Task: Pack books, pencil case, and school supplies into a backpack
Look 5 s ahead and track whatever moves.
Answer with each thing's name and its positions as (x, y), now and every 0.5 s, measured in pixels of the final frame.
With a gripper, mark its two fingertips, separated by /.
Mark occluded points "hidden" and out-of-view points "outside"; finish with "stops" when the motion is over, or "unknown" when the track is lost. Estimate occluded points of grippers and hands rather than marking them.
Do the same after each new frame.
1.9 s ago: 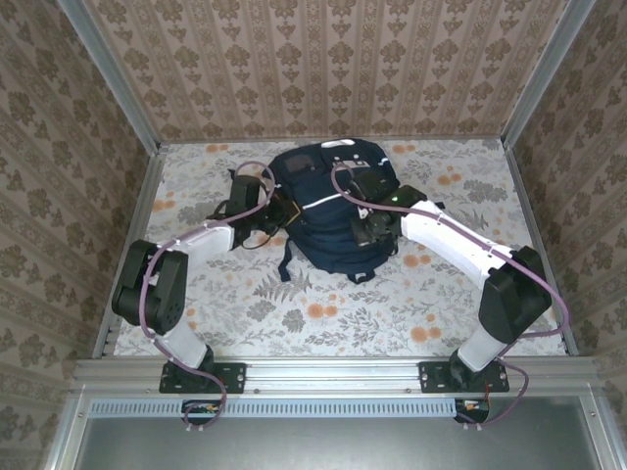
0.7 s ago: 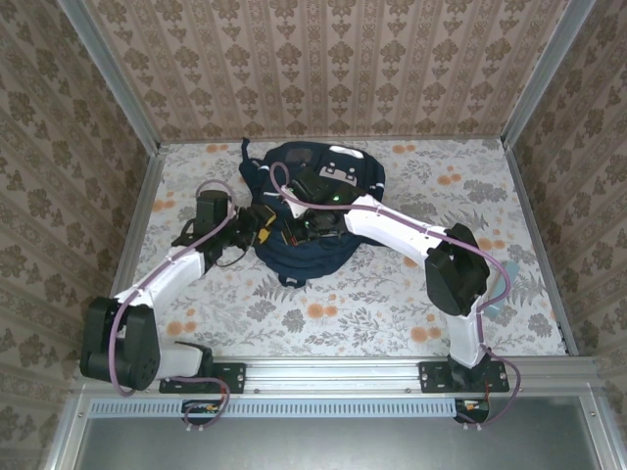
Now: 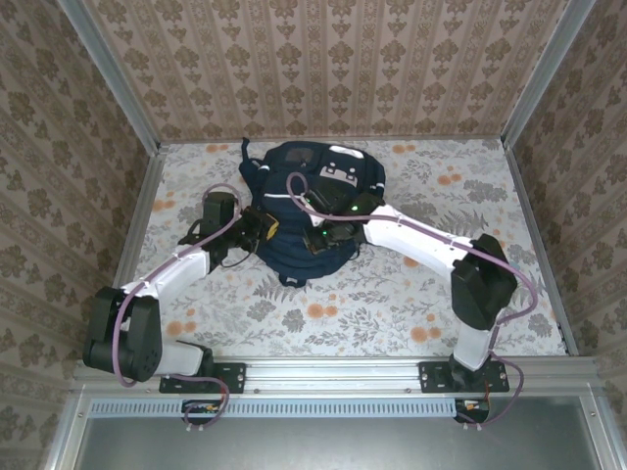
navy blue backpack: (313, 210) (312, 210) (302, 215) (295, 218) (289, 218) (287, 218) (287, 218) (287, 218) (293, 217) (300, 215) (304, 214)
left gripper: (277, 226)/(271, 235) (272, 231)/(267, 239) (263, 238)/(258, 246) (252, 240)/(247, 247) (243, 238)/(238, 246) (240, 237)/(235, 245) (239, 237)/(234, 245) (239, 237)/(234, 245) (243, 232)/(233, 245) (249, 226)/(231, 246) (259, 214)/(238, 237)
right gripper: (309, 249)/(315, 252) (353, 239)/(358, 242) (357, 222)/(362, 225) (344, 224)/(349, 229) (326, 228)/(332, 235) (318, 231)/(324, 237) (320, 235)/(335, 243) (316, 246)/(325, 254) (328, 237)/(335, 244) (344, 222)/(350, 228) (354, 215)/(360, 221)

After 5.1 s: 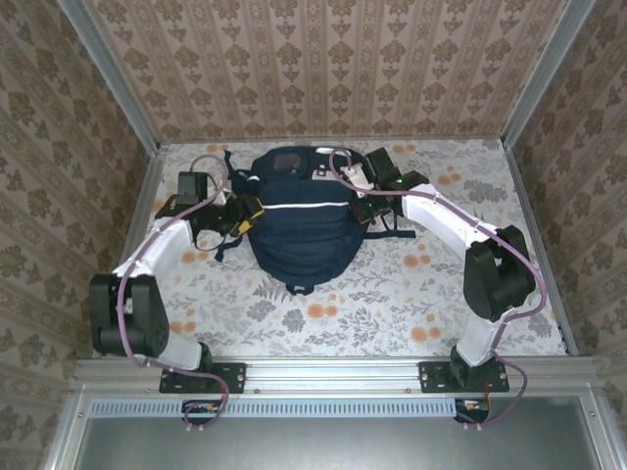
navy blue backpack: (305, 214) (310, 216) (315, 217) (327, 218) (339, 217) (346, 220) (348, 220) (348, 221) (346, 223) (336, 226) (319, 227)
left gripper: (263, 210)/(242, 232) (269, 213)/(258, 225) (273, 216)/(268, 223) (285, 217)/(280, 224) (304, 221)/(298, 227) (308, 220)/(300, 229) (309, 213)/(294, 230) (308, 206)/(293, 220) (303, 211)/(292, 222) (292, 215)/(285, 222) (277, 219)/(271, 226)
right gripper: (354, 216)/(360, 222) (352, 226)/(362, 235) (344, 236)/(359, 248) (342, 242)/(352, 250) (351, 239)/(357, 241) (323, 245)/(330, 249) (320, 243)/(327, 247) (317, 244)/(324, 249) (302, 248)/(309, 252) (310, 237)/(317, 244) (339, 219)/(348, 231)

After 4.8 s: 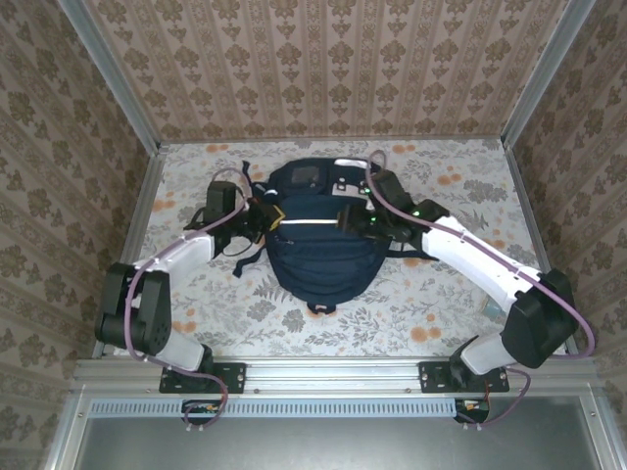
navy blue backpack: (325, 228) (310, 227) (300, 223) stops
light blue pencil case: (500, 290) hidden hidden (500, 290) (500, 290) (501, 291) (500, 290) (491, 282) (464, 260) (434, 249) (404, 237)
left gripper: (283, 217)/(277, 224) (268, 221)/(263, 229) (261, 215)/(245, 236) (256, 213)/(230, 236) (259, 207)/(232, 230) (272, 206)/(242, 227) (280, 206)/(248, 225) (288, 206)/(258, 223) (307, 210)/(283, 220) (311, 212)/(294, 222) (315, 215)/(306, 224)
right gripper: (339, 220)/(346, 232) (339, 218)/(352, 230) (348, 202)/(363, 215) (425, 226)/(447, 238) (466, 252)/(493, 267) (472, 258)/(501, 276) (477, 263)/(507, 281) (476, 262)/(502, 278) (454, 248)/(477, 262) (428, 236)/(448, 252) (401, 225)/(419, 241)

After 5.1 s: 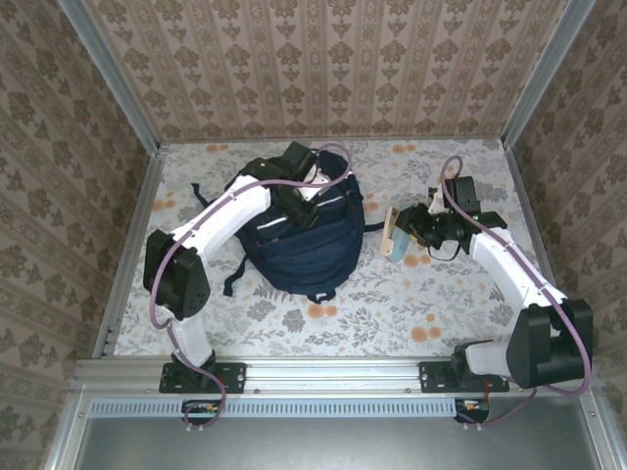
navy blue backpack: (299, 222) (307, 227) (310, 229) (311, 229) (312, 228) (312, 227) (311, 224) stops
light blue pencil case: (398, 235) (355, 228) (336, 222) (330, 217) (327, 213) (327, 208) (336, 203) hidden hidden hidden hidden
left gripper: (315, 215)/(309, 224) (317, 217)/(311, 223) (321, 217)/(315, 222) (318, 213)/(312, 219) (315, 211)/(310, 216) (319, 208)/(312, 214) (328, 198)/(315, 210) (300, 191)/(277, 209) (280, 205)/(260, 227) (270, 215)/(252, 238) (277, 220)/(261, 239)
right gripper: (396, 222)/(413, 239) (354, 214)/(373, 234) (340, 209)/(354, 231) (336, 204)/(350, 230) (336, 207)/(353, 232) (332, 217)/(345, 231) (350, 211)/(364, 230) (330, 231)/(338, 246) (307, 245)/(315, 256) (297, 254)/(305, 262) (299, 256)/(306, 264)

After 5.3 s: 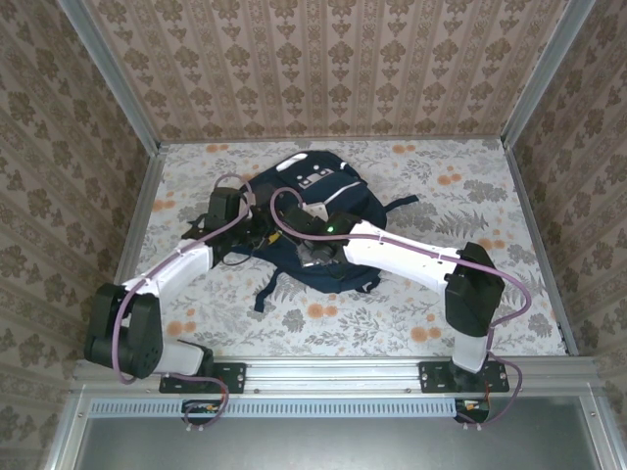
navy blue backpack: (309, 222) (308, 225) (307, 227) (298, 226) (293, 225) (293, 225) (297, 224) (298, 223) (292, 218) (290, 212) (291, 209)
left gripper: (283, 226)/(271, 242) (270, 215)/(255, 233) (257, 203)/(239, 225) (241, 205)/(223, 228) (240, 212)/(225, 237) (243, 219)/(234, 235) (250, 222)/(243, 232) (251, 221)/(245, 230) (252, 219)/(246, 228) (253, 218)/(246, 226) (250, 210)/(231, 232)
right gripper: (300, 258)/(306, 264) (298, 253)/(305, 261) (296, 249)/(304, 258) (278, 244)/(287, 252) (267, 242)/(276, 249) (267, 242)/(276, 249) (292, 247)/(300, 255) (324, 245)/(332, 251) (333, 229)/(340, 236) (334, 218)/(341, 225) (333, 203)/(344, 214)

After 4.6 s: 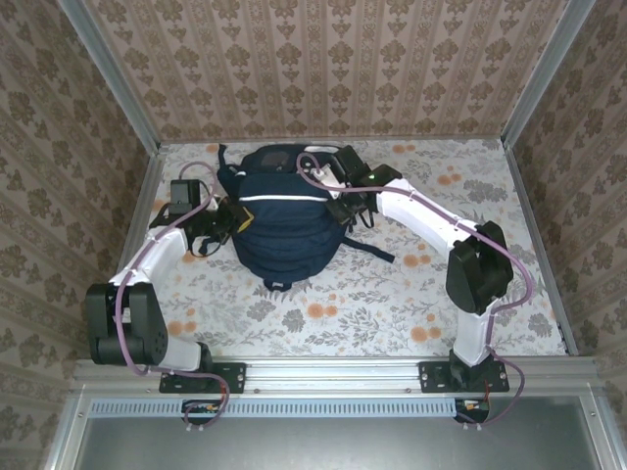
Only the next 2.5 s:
left gripper: (253, 217)/(246, 226) (243, 206)/(224, 228) (216, 198)/(190, 217) (211, 227)/(167, 240) (219, 231)/(170, 237) (225, 228)/(174, 233)
right gripper: (334, 216)/(341, 223) (343, 199)/(357, 210) (391, 192)/(422, 199) (420, 220)/(472, 222) stops

